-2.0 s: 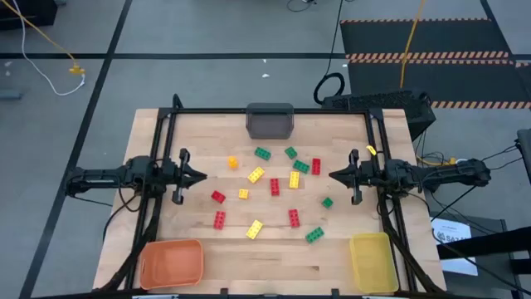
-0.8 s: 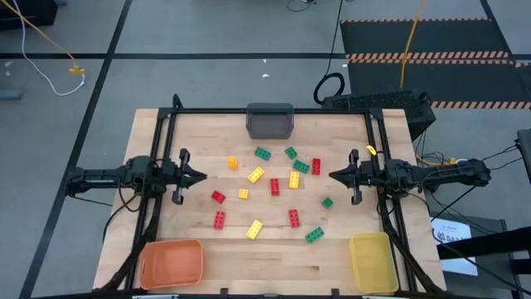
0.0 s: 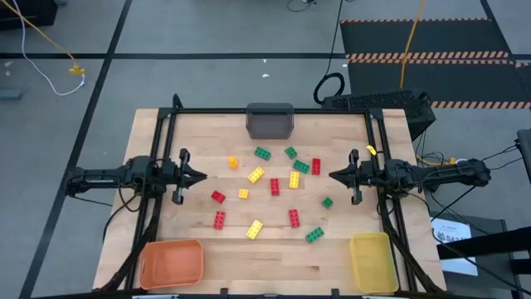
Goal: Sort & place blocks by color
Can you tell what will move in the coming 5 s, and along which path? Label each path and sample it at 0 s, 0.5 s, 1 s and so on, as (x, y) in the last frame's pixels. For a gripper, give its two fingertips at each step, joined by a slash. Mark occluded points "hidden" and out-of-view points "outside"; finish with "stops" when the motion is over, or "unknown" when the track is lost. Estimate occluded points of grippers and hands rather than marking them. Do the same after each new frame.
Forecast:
robot's left gripper: (207, 177)/(207, 178) (207, 177)/(207, 178) (207, 177)/(207, 178) (207, 173)/(207, 174) (205, 169)/(205, 170) (202, 165)/(202, 166) (198, 152)/(198, 153) (216, 143)/(216, 144) (237, 150)/(237, 152) stops
robot's right gripper: (328, 177)/(328, 177) (328, 177)/(328, 177) (328, 176)/(328, 176) (329, 176)/(329, 176) (337, 167)/(337, 164) (319, 154)/(324, 140) (310, 141)/(318, 132) (312, 161)/(322, 154) (315, 169)/(326, 163) (312, 167)/(322, 162) (313, 169)/(321, 164)

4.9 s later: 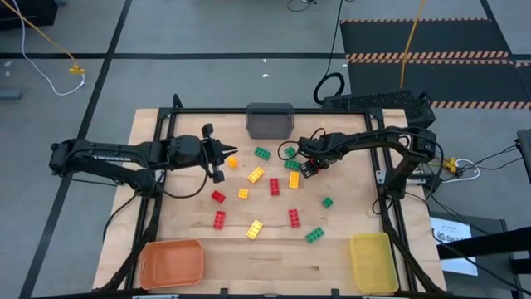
red brick: (316, 166) (315, 164) (293, 130) (279, 112) (278, 117) (278, 122) stops
robot's right gripper: (312, 169)/(321, 164) (312, 161)/(316, 158) (282, 122)/(286, 117) (278, 119)/(283, 116) (275, 117)/(283, 110) (282, 150)/(287, 139) (293, 167)/(296, 155) (294, 168)/(297, 156) (295, 168)/(298, 157) (290, 165)/(292, 156) (284, 166)/(285, 153)

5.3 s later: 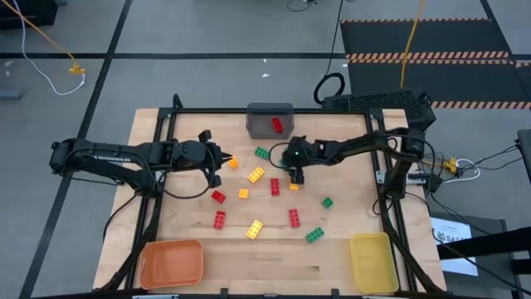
green brick: (287, 164) (297, 167) (308, 174) (331, 213) hidden hidden (368, 242) stops
robot's left gripper: (233, 157)/(233, 158) (232, 157)/(232, 159) (232, 157)/(232, 158) (233, 157)/(233, 158) (234, 157)/(234, 159) (233, 160)/(233, 161) (232, 167)/(232, 169) (238, 162)/(239, 163) (230, 167)/(233, 177) (231, 153)/(237, 165) (227, 151)/(237, 159)
robot's right gripper: (283, 168)/(284, 156) (288, 165)/(289, 160) (308, 179)/(309, 173) (331, 217)/(333, 212) (360, 247)/(363, 242) (369, 251)/(373, 246) (367, 254)/(374, 244) (341, 236)/(343, 226) (303, 198)/(306, 183) (299, 178)/(303, 165) (296, 161)/(302, 149)

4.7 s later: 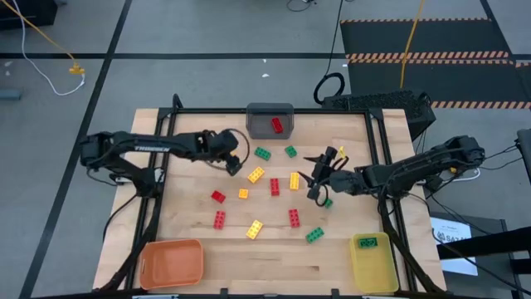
robot's left gripper: (231, 148)/(239, 158) (227, 154)/(237, 162) (227, 156)/(236, 163) (230, 159)/(234, 162) (232, 161)/(235, 165) (222, 195)/(225, 201) (194, 239)/(198, 244) (184, 255)/(188, 260) (185, 251)/(192, 262) (185, 213)/(192, 225) (186, 221)/(192, 234)

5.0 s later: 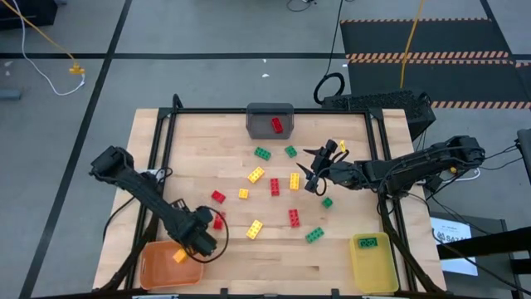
robot's left gripper: (186, 221)/(192, 234) (182, 226)/(187, 239) (200, 210)/(208, 221) (215, 210)/(225, 218) (217, 214)/(227, 221) (216, 214)/(227, 221) (208, 213)/(219, 219) (208, 214)/(219, 221) (209, 216)/(220, 222) (219, 211)/(223, 215) (244, 138)/(249, 144)

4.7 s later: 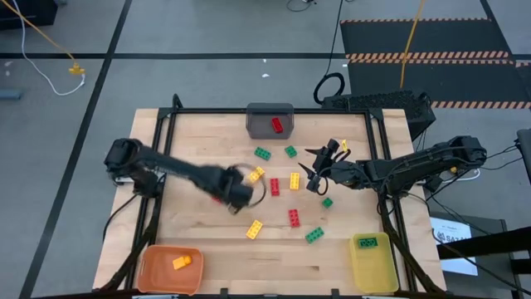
robot's left gripper: (225, 187)/(230, 192) (251, 116)/(257, 121) (256, 114)/(262, 117) (255, 113)/(264, 119) (242, 139)/(250, 148) (225, 176)/(226, 189) (211, 186)/(208, 198) (219, 189)/(215, 200) (218, 189)/(213, 200) (219, 192)/(216, 198) (233, 174)/(232, 181)

